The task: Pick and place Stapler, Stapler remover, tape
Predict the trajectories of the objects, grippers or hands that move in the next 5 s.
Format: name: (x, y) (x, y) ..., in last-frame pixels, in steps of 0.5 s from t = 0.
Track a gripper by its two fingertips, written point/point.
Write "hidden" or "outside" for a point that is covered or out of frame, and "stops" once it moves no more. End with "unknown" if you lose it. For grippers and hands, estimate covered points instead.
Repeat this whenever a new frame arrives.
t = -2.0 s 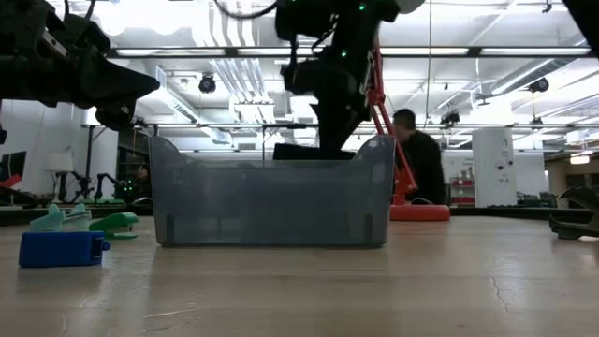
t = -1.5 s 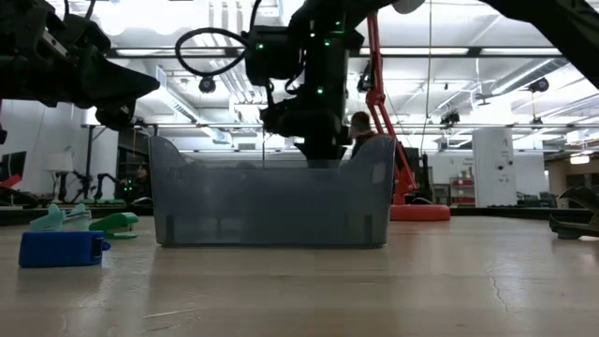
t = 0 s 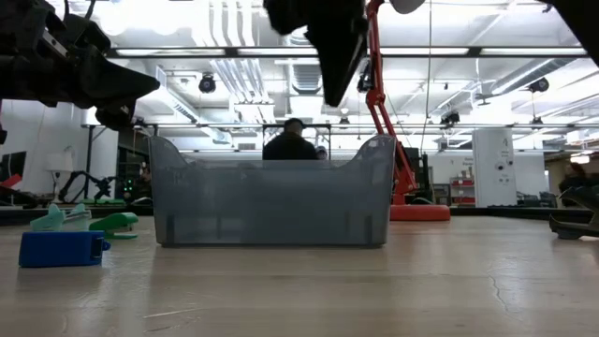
black and metal stapler: (580, 216) (580, 216) (580, 216) (580, 216) (580, 216) (580, 216) (576, 216) (540, 197) (468, 154) (414, 127) (376, 115)
robot's right gripper: (332, 105)/(334, 106) (381, 74)/(381, 77) (485, 63)/(487, 64) (566, 148)/(569, 146) outside outside (586, 200)/(588, 196) (559, 188)/(559, 188) (480, 131)/(480, 131) (421, 106)/(421, 106) (386, 98)/(386, 98)

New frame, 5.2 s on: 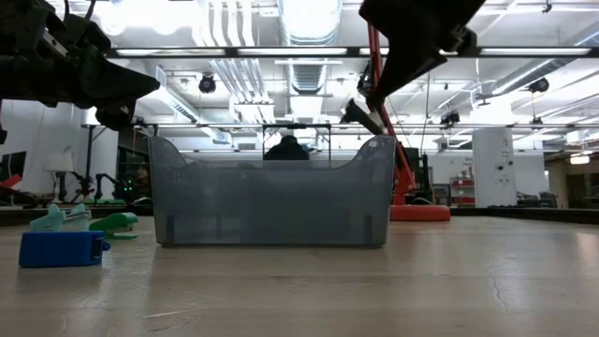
black and metal stapler: (364, 113) (310, 120) (314, 152) (319, 185) (320, 221) stops
robot's right gripper: (379, 96)/(379, 96) (327, 100)/(327, 100) (326, 123)/(326, 123) (325, 122)/(326, 122) (324, 103)/(331, 108) outside outside outside outside outside outside

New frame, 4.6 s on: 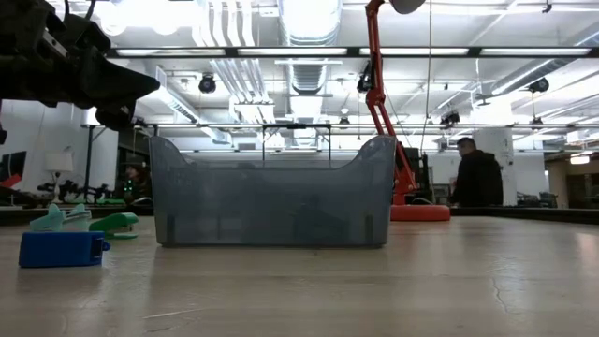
mint green stapler: hidden (513, 79) (407, 72) (309, 102) (286, 148) (278, 187) (272, 218) stops
robot's left gripper: (155, 92)/(153, 90) (155, 92)/(153, 90) (155, 92)/(153, 90) (155, 92)/(153, 90) (155, 92)/(153, 90) (155, 92)/(153, 90) (155, 92)/(153, 90) (155, 92)/(153, 90) (155, 92)/(153, 90) (154, 98)/(152, 96) (163, 74)/(162, 71)
robot's right gripper: outside outside (404, 41)/(404, 41) (303, 92)/(303, 92) (305, 139)/(305, 139) (323, 146)/(328, 145) (335, 105)/(335, 105) (387, 91)/(387, 91) (446, 77)/(446, 77) (473, 74)/(473, 74) (475, 85)/(475, 85)

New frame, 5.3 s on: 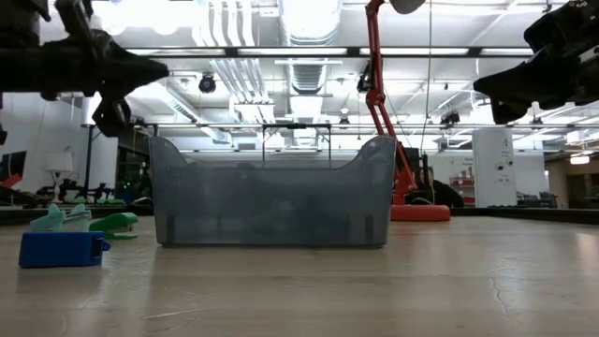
mint green stapler: (63, 220) (63, 220) (63, 220) (63, 220) (67, 220) (79, 212) (95, 202) (118, 185) (174, 143) (230, 101) (244, 161)
robot's left gripper: (167, 74)/(166, 70) (176, 46)/(172, 36) (115, 132)/(103, 124) (89, 178)/(82, 176) (93, 201)/(84, 206) (98, 204)/(90, 207) (99, 205)/(99, 205) (129, 161)/(129, 161) (177, 82)/(177, 82) (231, 91)/(231, 90) (245, 146)/(244, 145)

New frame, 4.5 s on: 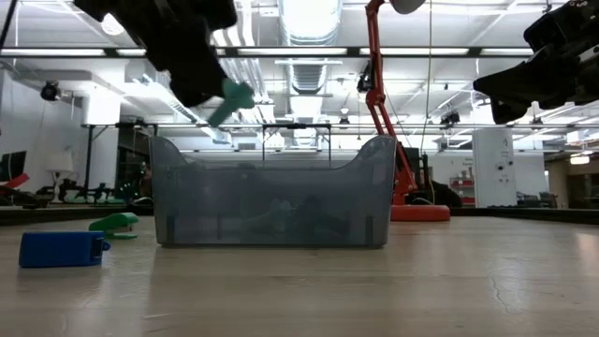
mint green stapler: (230, 101) (244, 161) (257, 221) stops
small green stapler: (114, 226) (114, 226) (114, 226) (114, 226) (114, 226) (114, 226) (114, 226) (114, 226) (113, 223) (143, 178) (232, 93)
robot's left gripper: (231, 91)/(231, 90) (245, 146)/(244, 145) (248, 100)/(243, 84) (131, 86)/(112, 67) (107, 177)/(88, 174) (113, 213)/(95, 217) (127, 213)/(110, 216) (126, 219)/(109, 222) (121, 221)/(114, 223) (139, 175)/(133, 176) (232, 85)/(231, 87)

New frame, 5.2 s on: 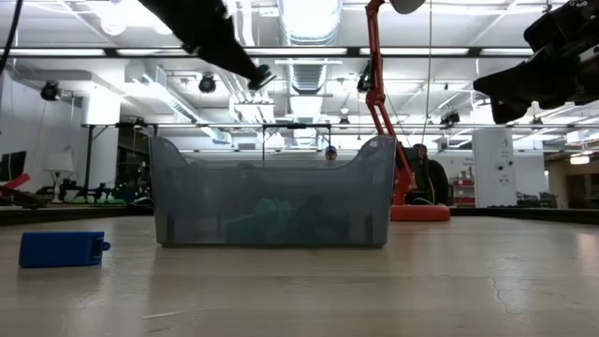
small green stapler: (261, 78) (285, 131) hidden hidden hidden hidden hidden hidden hidden hidden hidden
blue tape measure: (63, 249) (63, 249) (63, 249) (63, 249) (63, 249) (63, 249) (63, 249) (63, 249) (72, 247) (101, 153) (209, 100)
robot's left gripper: (258, 71)/(258, 72) (283, 124)/(285, 126) (284, 166)/(287, 169) (287, 123)/(289, 120) (143, 50)/(120, 25) (51, 161)/(13, 148) (75, 233)/outside (81, 245)/(17, 250) (66, 242)/(43, 244) (80, 164)/(58, 156) (235, 55)/(231, 51)

